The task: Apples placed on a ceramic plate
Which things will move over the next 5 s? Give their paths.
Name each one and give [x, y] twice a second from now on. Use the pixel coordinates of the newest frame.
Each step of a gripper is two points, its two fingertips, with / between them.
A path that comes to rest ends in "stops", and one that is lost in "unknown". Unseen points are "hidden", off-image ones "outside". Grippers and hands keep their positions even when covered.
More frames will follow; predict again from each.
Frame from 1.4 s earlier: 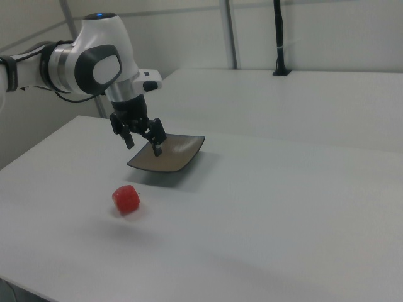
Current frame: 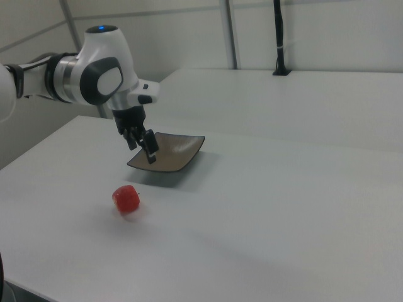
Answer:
red apple: [126, 199] [126, 199] [126, 200] [129, 193] [135, 174] [141, 154] [158, 147] [175, 140] [168, 146] [161, 152] [163, 153]
gripper: [153, 162]/[135, 149] [134, 180]/[123, 165] [129, 199]/[117, 187] [132, 203]/[122, 193] [134, 196]/[125, 187] [146, 156]/[136, 148] [159, 154]/[149, 146] [162, 156]/[147, 145] [161, 151]/[145, 142] [154, 153]/[134, 149] [157, 155]/[134, 148]

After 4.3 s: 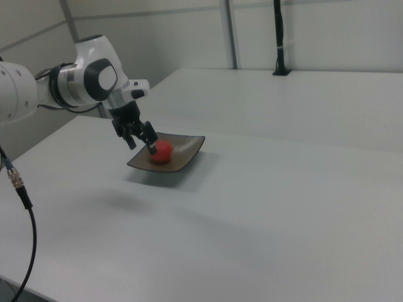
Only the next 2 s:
gripper: [154, 153]/[136, 148] [157, 153]/[135, 147] [161, 157]/[138, 149] [167, 154]/[144, 146] unknown

